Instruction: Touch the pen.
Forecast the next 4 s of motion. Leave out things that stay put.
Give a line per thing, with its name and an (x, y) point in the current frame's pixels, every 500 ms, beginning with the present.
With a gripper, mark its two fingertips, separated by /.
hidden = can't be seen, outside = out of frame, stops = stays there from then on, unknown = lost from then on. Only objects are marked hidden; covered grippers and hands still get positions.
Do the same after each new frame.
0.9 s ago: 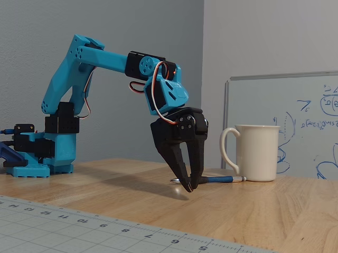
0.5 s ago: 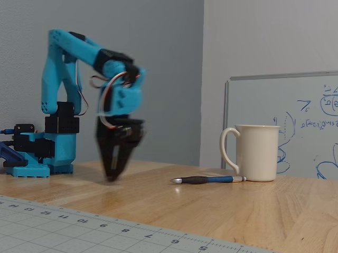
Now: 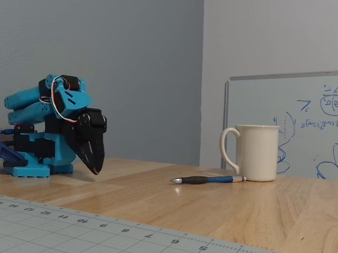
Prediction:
gripper: (98, 175)/(98, 174) (99, 174)/(99, 174) (110, 159)/(110, 159) (140, 128)/(140, 128) (193, 138)/(193, 138) (206, 167)/(206, 167) (209, 174)/(209, 174) (208, 175)/(208, 175) (207, 177)/(208, 177)

